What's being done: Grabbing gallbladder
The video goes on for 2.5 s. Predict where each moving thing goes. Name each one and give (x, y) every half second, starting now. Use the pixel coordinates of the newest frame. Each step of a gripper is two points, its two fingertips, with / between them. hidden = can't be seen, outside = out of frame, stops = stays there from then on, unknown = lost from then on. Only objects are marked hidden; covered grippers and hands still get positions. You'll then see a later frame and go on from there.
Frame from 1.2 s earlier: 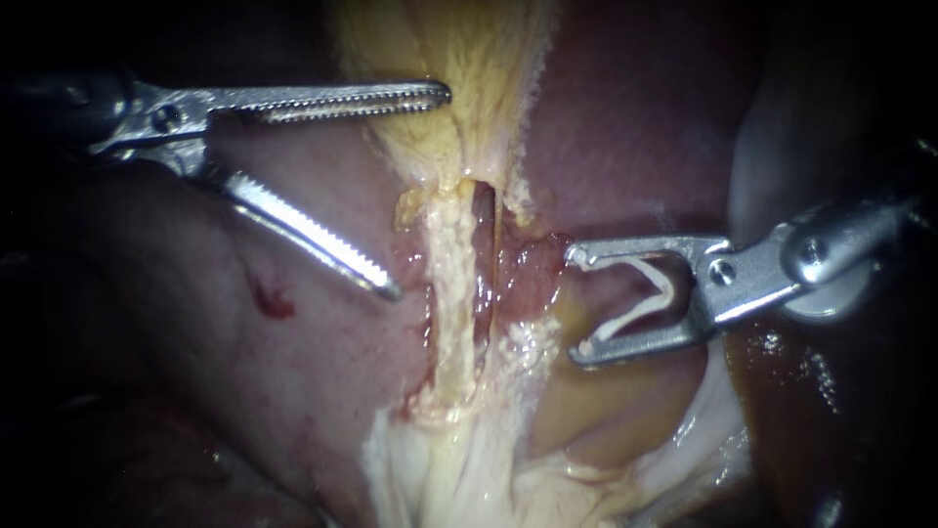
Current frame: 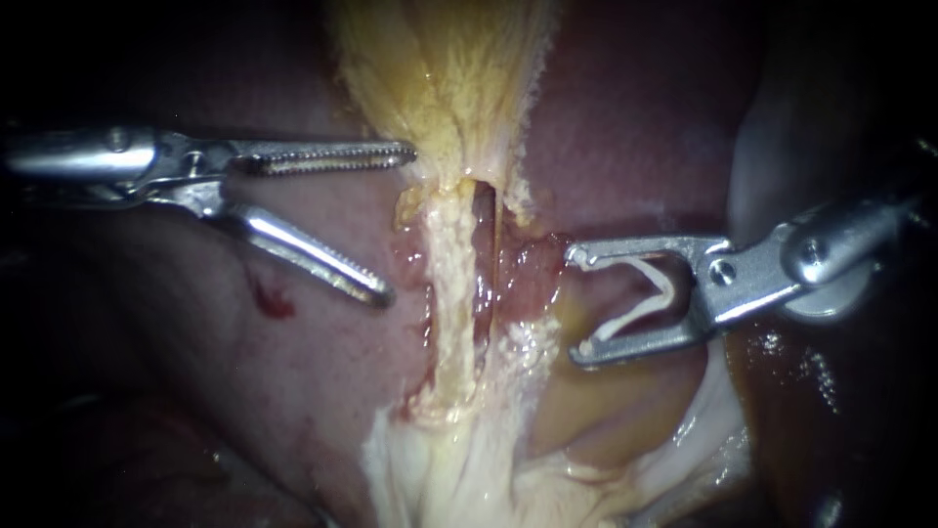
left gripper: (415, 153)/(388, 301) (420, 160)/(403, 274) (425, 167)/(418, 248) (414, 172)/(412, 225) (379, 172)/(375, 207) (344, 173)/(339, 189)

